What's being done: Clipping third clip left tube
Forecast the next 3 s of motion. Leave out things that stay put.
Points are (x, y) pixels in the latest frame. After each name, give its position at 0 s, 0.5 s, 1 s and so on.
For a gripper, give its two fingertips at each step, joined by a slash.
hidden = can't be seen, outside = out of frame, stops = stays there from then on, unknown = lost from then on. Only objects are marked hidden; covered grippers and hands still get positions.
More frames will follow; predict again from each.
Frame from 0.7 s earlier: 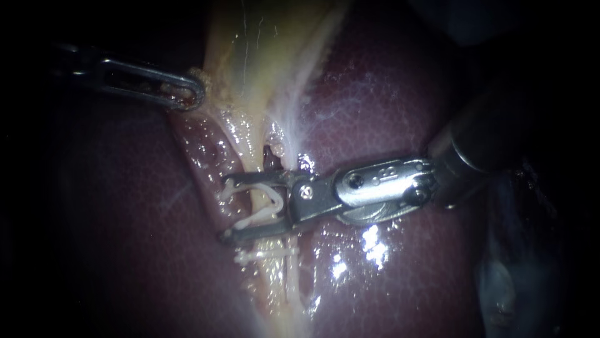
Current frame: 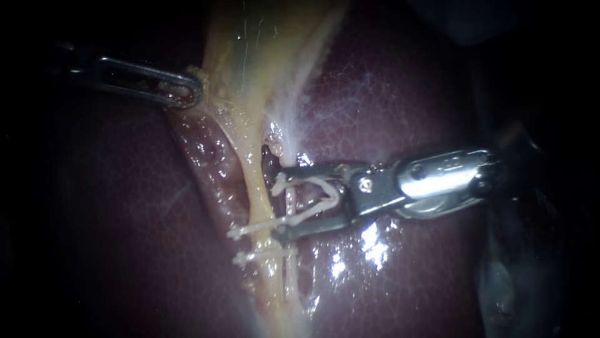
white surgical clip: (307, 199) (313, 198) (299, 198) (277, 201) (254, 192) (245, 180) (245, 180)
right gripper: (278, 174)/(274, 234) (285, 173)/(279, 233) (276, 179)/(268, 227) (254, 188)/(245, 227) (229, 179)/(221, 216) (218, 167)/(212, 202) (217, 167)/(212, 202)

